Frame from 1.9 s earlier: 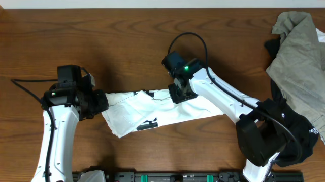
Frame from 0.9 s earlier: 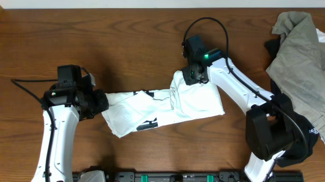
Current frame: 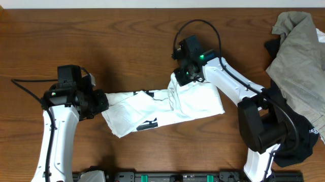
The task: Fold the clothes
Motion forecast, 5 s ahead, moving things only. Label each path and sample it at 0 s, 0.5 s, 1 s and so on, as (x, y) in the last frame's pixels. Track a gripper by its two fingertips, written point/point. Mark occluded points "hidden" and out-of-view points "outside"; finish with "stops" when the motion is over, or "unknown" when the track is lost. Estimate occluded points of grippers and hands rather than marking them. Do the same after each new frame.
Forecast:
robot's right gripper: (178, 79)/(178, 79) (171, 87)/(177, 82) (168, 86)/(177, 80) (163, 93)/(171, 87) (168, 93)/(168, 93) (172, 92)/(172, 92) (172, 91)/(172, 91) (176, 80)/(176, 80) (186, 76)/(186, 76) (175, 73)/(175, 73) (163, 90)/(163, 90)

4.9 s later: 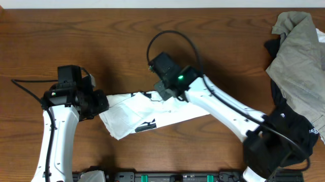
white T-shirt with black print: (158, 106) (158, 106) (158, 106) (158, 106) (157, 107) (156, 108) (156, 108) (156, 107) (155, 106) (155, 105) (145, 103)
robot's left gripper: (101, 107)/(108, 104) (101, 107)/(108, 104) (101, 107)/(108, 104) (101, 108)/(108, 104) (101, 111)/(109, 107) (101, 121)/(108, 117) (102, 125)/(109, 120) (109, 117)/(116, 113) (107, 115)/(115, 109) (112, 108)/(113, 108) (97, 107)/(98, 107)
robot's right gripper: (166, 86)/(166, 86) (156, 98)/(159, 96) (166, 86)/(169, 84) (176, 108)/(178, 107) (173, 111)/(175, 109) (172, 112)/(174, 110) (172, 112)/(174, 110) (172, 112)/(174, 110) (172, 112)/(174, 110) (172, 112)/(174, 110) (165, 98)/(171, 95)

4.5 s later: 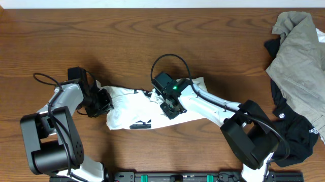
white T-shirt with black print: (155, 105) (145, 103) (135, 101) (130, 100) (145, 103) (154, 105) (154, 105) (154, 104) (155, 104) (159, 105) (164, 106)
robot's left gripper: (112, 108)/(113, 108) (97, 107)/(98, 107) (68, 91)/(68, 91) (107, 75)/(107, 75) (152, 85)/(153, 85) (161, 94)/(162, 94) (166, 109)/(168, 110) (123, 72)/(130, 71) (130, 83)/(137, 82) (130, 98)/(139, 97) (134, 107)/(138, 107)
robot's right gripper: (172, 112)/(174, 110) (165, 98)/(171, 95) (196, 79)/(203, 77) (210, 78)/(217, 77) (211, 79)/(218, 77) (211, 79)/(218, 77) (210, 78)/(219, 76) (187, 80)/(199, 76) (173, 100)/(176, 97) (194, 96)/(196, 95) (190, 90)/(195, 87)

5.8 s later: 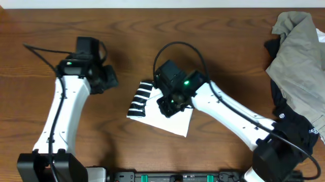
white T-shirt with black print: (163, 107) (163, 108) (170, 113) (177, 118) (184, 123) (187, 121) (190, 119) (192, 118) (194, 116) stops
robot's left gripper: (104, 85)/(114, 81) (98, 86)/(108, 81) (98, 87)/(108, 82) (98, 88)/(108, 83) (131, 89)/(140, 86) (158, 97)/(167, 97) (165, 100)/(174, 101) (177, 105)/(186, 107) (176, 111)/(185, 112) (173, 108)/(185, 111) (160, 92)/(180, 95)
robot's right gripper: (162, 112)/(169, 109) (165, 119)/(169, 117) (174, 123)/(174, 123) (195, 123)/(195, 123) (207, 120)/(207, 120) (205, 112)/(205, 112) (212, 110)/(212, 110) (214, 109)/(214, 109) (217, 106)/(217, 106) (223, 109)/(225, 109) (225, 109)/(228, 109)

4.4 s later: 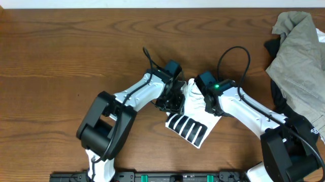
white T-shirt with black print: (195, 115) (195, 115) (195, 114) (196, 115) (202, 117) (150, 92) (100, 73) (69, 77) (62, 77) stops
robot's left gripper: (175, 112)/(184, 113) (160, 92)/(181, 94) (166, 102)/(183, 106) (181, 113)/(193, 115) (189, 118)/(189, 118) (148, 84)/(148, 83) (87, 86)/(88, 86) (56, 95)/(60, 89) (46, 97)/(58, 78) (47, 63)/(47, 62) (67, 74)/(70, 66)
robot's right gripper: (223, 109)/(225, 109) (224, 109)/(227, 110) (226, 101)/(230, 102) (227, 102)/(231, 103) (227, 103)/(231, 104) (227, 104)/(231, 104) (228, 104)/(232, 105) (228, 105)/(232, 105) (229, 106)/(233, 107) stops

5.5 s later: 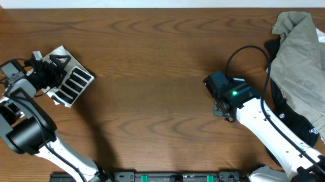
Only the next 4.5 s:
robot's left gripper: (66, 70)/(71, 57) (84, 47)/(104, 40) (109, 63)/(133, 61) (98, 87)/(125, 91) (98, 91)/(125, 94) stops
robot's right gripper: (224, 108)/(238, 110) (206, 91)/(231, 95) (203, 79)/(230, 81) (222, 96)/(251, 99) (222, 108)/(249, 112) (224, 110)/(252, 115) (259, 112)/(285, 128) (259, 103)/(288, 111) (246, 100)/(274, 103) (246, 100)/(273, 103)

